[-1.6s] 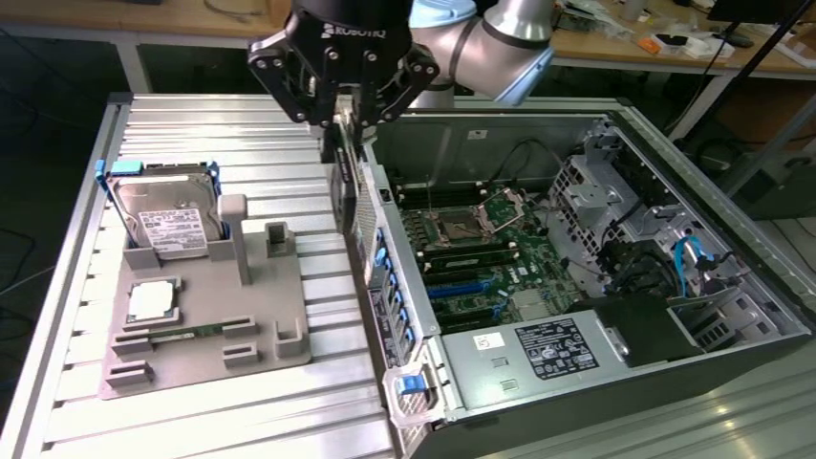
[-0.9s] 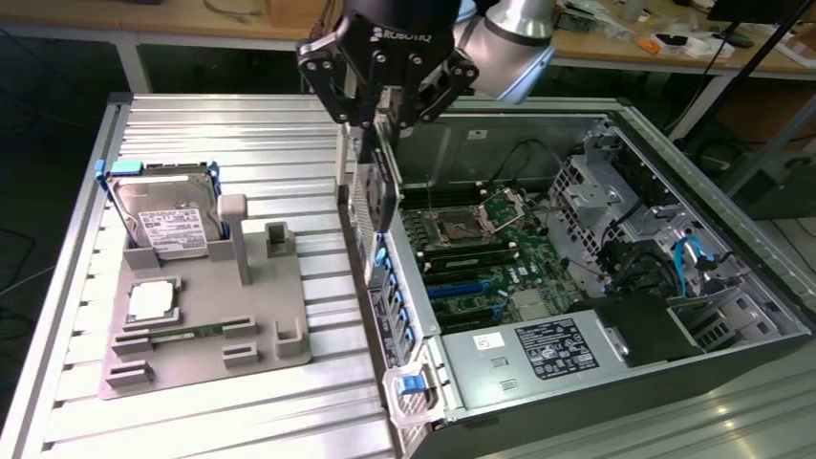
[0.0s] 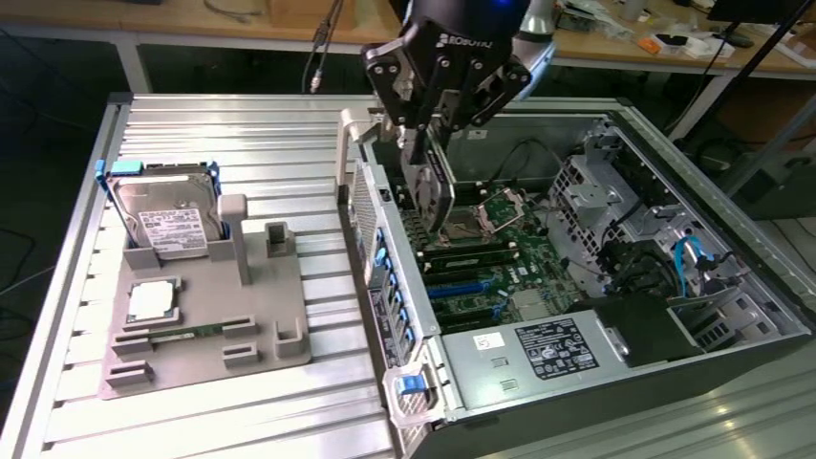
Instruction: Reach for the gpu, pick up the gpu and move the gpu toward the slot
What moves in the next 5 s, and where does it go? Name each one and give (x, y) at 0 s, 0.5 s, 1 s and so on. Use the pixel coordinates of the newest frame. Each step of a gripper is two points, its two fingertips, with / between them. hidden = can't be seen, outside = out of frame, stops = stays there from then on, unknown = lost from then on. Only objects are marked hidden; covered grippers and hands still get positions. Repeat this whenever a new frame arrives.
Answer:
graphics card: (427, 171) (450, 171) (474, 171) (497, 171) (517, 171) (534, 171) (548, 172) stops
gripper: (432, 158)/(414, 158) (455, 158)/(438, 158) (479, 158)/(462, 158) (503, 158)/(487, 158) (523, 159)/(508, 160) (546, 163)/(531, 163) (559, 166)/(545, 166) (559, 166)/(545, 166) (560, 166)/(547, 168) stops

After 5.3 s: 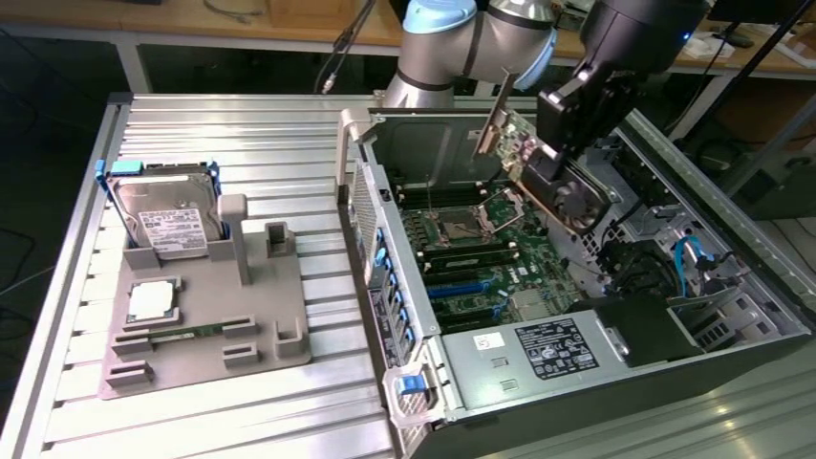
graphics card: (548, 172) (547, 174) (546, 175) (545, 177) (543, 178) (542, 180) (541, 181) (541, 181) (539, 183) (536, 187) (533, 192)
gripper: (559, 170)/(548, 174) (558, 172)/(549, 177) (557, 173)/(549, 180) (556, 175)/(550, 182) (555, 177)/(550, 185) (554, 179)/(550, 187) (554, 179)/(551, 187) (554, 179)/(551, 187) (554, 179)/(550, 188) (550, 185)/(547, 194) (547, 191)/(544, 199)

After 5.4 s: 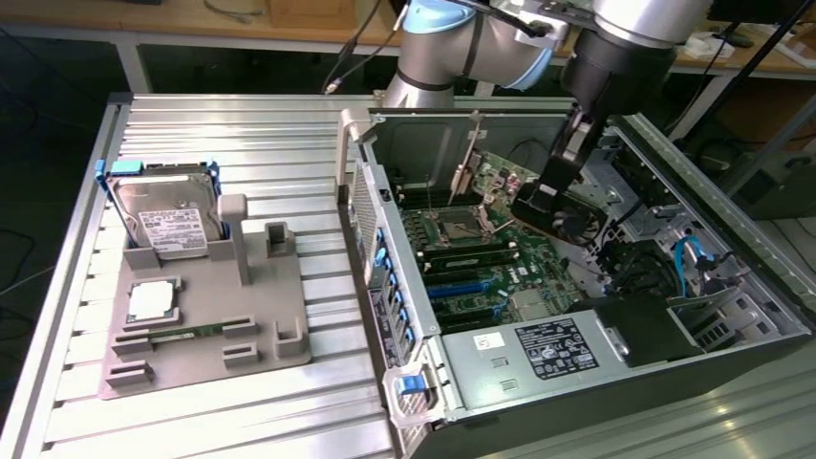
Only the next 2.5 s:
graphics card: (530, 196) (528, 202) (525, 207) (522, 210) stops
gripper: (545, 195)/(541, 203) (542, 199)/(538, 208) (539, 204)/(536, 212) (537, 207)/(534, 216) (536, 211)/(532, 219) (534, 214)/(530, 222)

